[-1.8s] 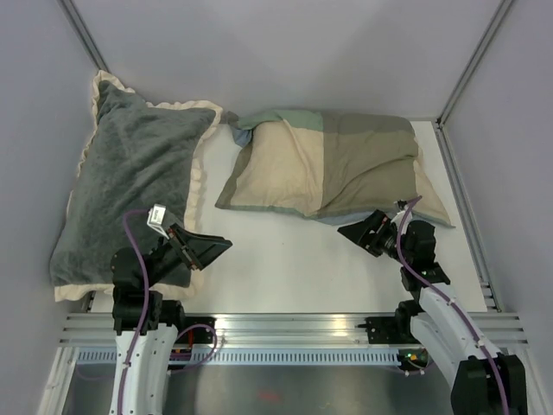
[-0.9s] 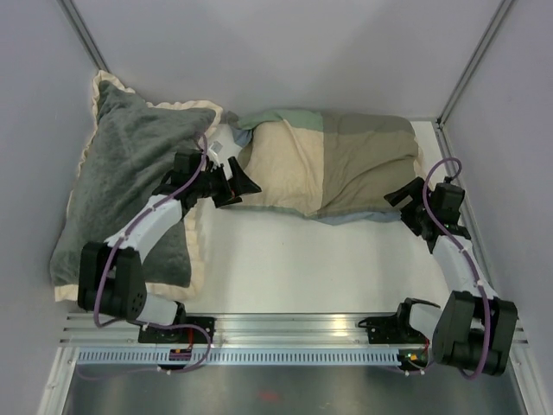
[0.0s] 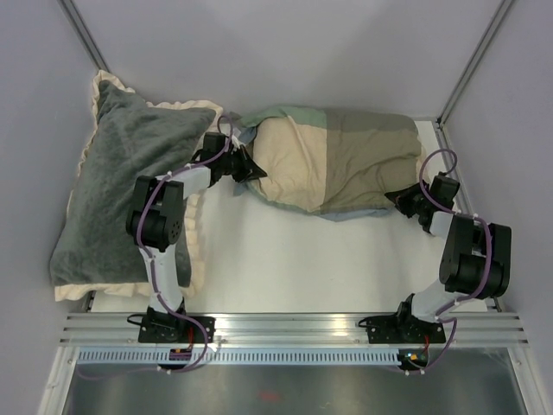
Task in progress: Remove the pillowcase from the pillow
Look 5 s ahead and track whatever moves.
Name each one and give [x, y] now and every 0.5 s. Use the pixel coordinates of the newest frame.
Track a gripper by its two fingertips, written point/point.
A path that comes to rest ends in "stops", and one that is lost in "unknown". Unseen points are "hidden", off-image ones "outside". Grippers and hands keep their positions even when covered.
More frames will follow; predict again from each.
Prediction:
blue and patchwork pillowcase: [334, 163] [328, 193] [337, 185] [321, 210] [320, 184] [315, 183] [308, 190] [308, 203] [321, 217] [333, 227] [333, 227]
robot's left gripper: [267, 176]/[267, 176] [249, 177]/[249, 177] [253, 191]/[253, 191] [225, 209]/[225, 209] [275, 167]/[275, 167] [247, 125]/[256, 111] [229, 157]/[247, 145] [255, 205]/[264, 200] [270, 242]/[285, 240] [225, 230]/[253, 223] [216, 254]/[236, 247]
robot's right gripper: [388, 196]/[388, 196] [414, 170]/[414, 170] [416, 139]/[416, 139] [412, 148]/[412, 148] [395, 133]/[395, 133] [371, 117]/[385, 134] [322, 129]/[345, 137] [290, 193]/[316, 192] [289, 198]/[316, 195] [287, 234]/[314, 224] [283, 256]/[311, 241]

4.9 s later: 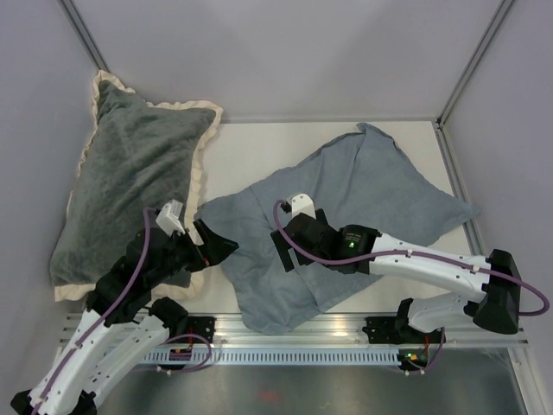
robot's left gripper: [216, 250]/[237, 243] [224, 261]/[244, 254] [233, 263]/[254, 255] [244, 257]/[266, 249] [255, 254]/[277, 248] [271, 255]/[293, 251] [282, 258]/[306, 257] [283, 262]/[283, 262] [271, 259]/[271, 259] [235, 266]/[235, 266] [246, 253]/[271, 250]
robot's right gripper: [283, 255]/[311, 240] [282, 254]/[309, 237] [295, 228]/[295, 228] [309, 208]/[313, 207] [312, 223]/[314, 223] [315, 235]/[315, 235] [316, 236]/[316, 236] [305, 248]/[327, 238] [302, 259]/[321, 251] [342, 235]/[342, 235] [327, 239]/[327, 239]

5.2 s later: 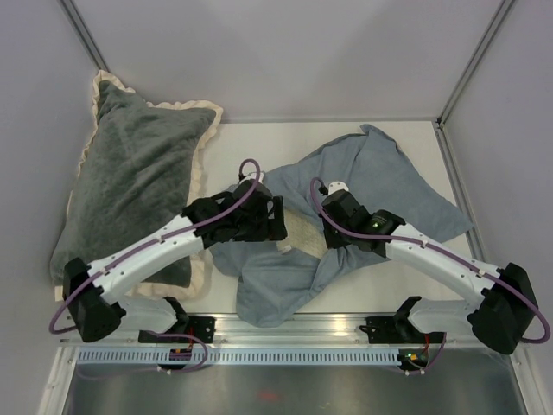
blue and patchwork pillowcase: [332, 218] [332, 218] [331, 222] [331, 222] [331, 222] [331, 222] [331, 222] [329, 224] [328, 212] [332, 217] [344, 233]
cream pillow with yellow band: [323, 223] [323, 223] [321, 228] [321, 228] [321, 228] [321, 228] [321, 228] [321, 229] [321, 216] [332, 225] [344, 242]
robot's left gripper: [256, 235]/[285, 234] [253, 268]/[253, 268] [255, 287]/[255, 287] [261, 285]/[261, 285] [258, 284]/[258, 284] [255, 285]/[255, 285] [254, 286]/[254, 286] [268, 283]/[268, 283] [261, 283]/[261, 283] [253, 253]/[259, 251] [275, 247]/[291, 247]
robot's right gripper: [326, 238]/[326, 238] [326, 236]/[326, 236] [315, 240]/[331, 233] [272, 275]/[290, 259] [268, 262]/[289, 246] [268, 262]/[291, 245] [271, 265]/[285, 254] [276, 246]/[276, 246] [280, 205]/[280, 205] [311, 240]/[311, 240] [314, 247]/[314, 247]

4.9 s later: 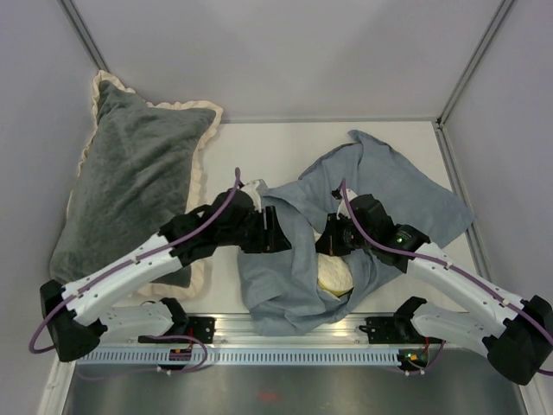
blue and patchwork pillowcase: [344, 233] [344, 233] [344, 233] [347, 235] [348, 238] [348, 239] [345, 240] [337, 237] stops
cream pillow with yellow band: [344, 242] [343, 242] [343, 242] [338, 243] [336, 246] [333, 246] [320, 237] [309, 231] [307, 230] stops
robot's left gripper: [274, 246]/[290, 245] [288, 243]/[307, 243] [301, 246]/[304, 246] [257, 241]/[257, 241] [239, 225]/[239, 225] [239, 218]/[242, 217] [219, 231]/[240, 228] [241, 251]/[256, 248] [265, 254]/[282, 253] [273, 254]/[280, 254] [269, 252]/[269, 252]
robot's right gripper: [314, 247]/[314, 247] [309, 248]/[309, 248] [309, 248]/[309, 248] [321, 249]/[321, 249] [333, 261]/[333, 261] [326, 260]/[326, 260] [298, 236]/[298, 236] [283, 228]/[283, 228] [279, 228]/[279, 228] [281, 228]/[281, 228] [284, 236]/[309, 230]

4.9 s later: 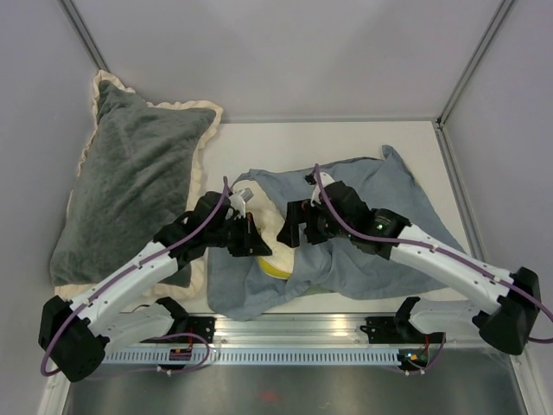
blue and patchwork pillowcase: [334, 238] [334, 239] [334, 241] [330, 237] [321, 224] [322, 223] [327, 217] stops
cream pillow with yellow band: [305, 233] [299, 231] [284, 226] [265, 229] [255, 227] [266, 234] [282, 241] [288, 244] stops
robot's left gripper: [270, 252]/[270, 252] [262, 249]/[262, 249] [204, 231]/[204, 231] [189, 243]/[189, 243] [191, 248]/[191, 248] [235, 263]/[235, 263] [252, 281]/[268, 287] [221, 235]/[247, 235] [211, 261]/[235, 252] [204, 265]/[229, 251] [212, 263]/[235, 246]
robot's right gripper: [278, 237]/[303, 231] [299, 240]/[309, 238] [329, 226]/[329, 226] [310, 217]/[338, 216] [308, 198]/[334, 199] [305, 216]/[329, 215] [298, 207]/[322, 206] [297, 218]/[321, 218] [278, 192]/[303, 189] [251, 191]/[275, 186] [251, 191]/[274, 184]

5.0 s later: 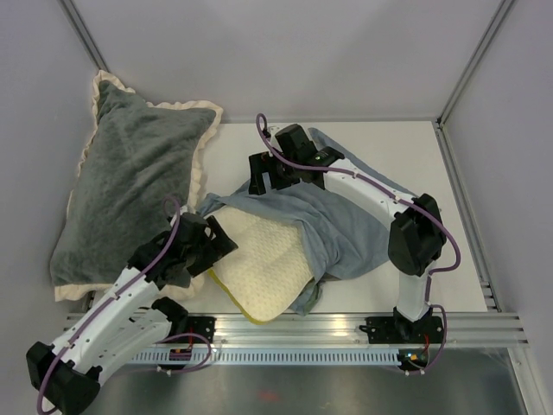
blue and patchwork pillowcase: [328, 214] [331, 214] [340, 217] [359, 233] [368, 239] stops
cream pillow with yellow band: [288, 246] [291, 246] [294, 249] [299, 251] [304, 250] [308, 250] stops
robot's left gripper: [212, 263]/[235, 246] [235, 251]/[235, 251] [235, 253]/[235, 253] [229, 252]/[229, 252] [238, 238]/[238, 238] [242, 241]/[242, 241] [239, 248]/[251, 245] [221, 250]/[244, 243] [237, 274]/[256, 264] [242, 277]/[260, 266] [247, 279]/[258, 274]
robot's right gripper: [251, 191]/[274, 184] [243, 193]/[265, 184] [247, 210]/[256, 206] [299, 179]/[299, 179] [337, 185]/[337, 185] [332, 190]/[332, 190] [321, 200]/[349, 199] [333, 199]/[362, 200] [330, 202]/[359, 204] [332, 209]/[361, 211] [329, 211]/[358, 212]

